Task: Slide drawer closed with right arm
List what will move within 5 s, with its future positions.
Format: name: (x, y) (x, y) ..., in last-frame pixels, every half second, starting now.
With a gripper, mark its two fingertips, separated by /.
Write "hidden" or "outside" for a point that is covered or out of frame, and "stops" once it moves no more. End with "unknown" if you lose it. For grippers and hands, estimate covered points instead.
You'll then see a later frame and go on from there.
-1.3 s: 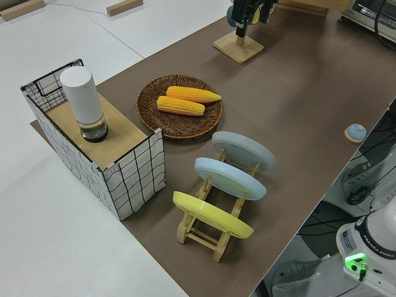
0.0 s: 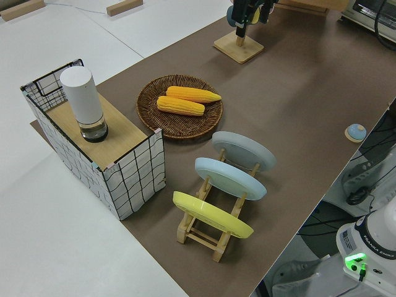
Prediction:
black robot gripper: outside outside outside outside outside outside (316, 8)/(318, 9) (312, 8)/(315, 9) (309, 6)/(312, 7) (307, 3)/(310, 4) (306, 1)/(309, 2)

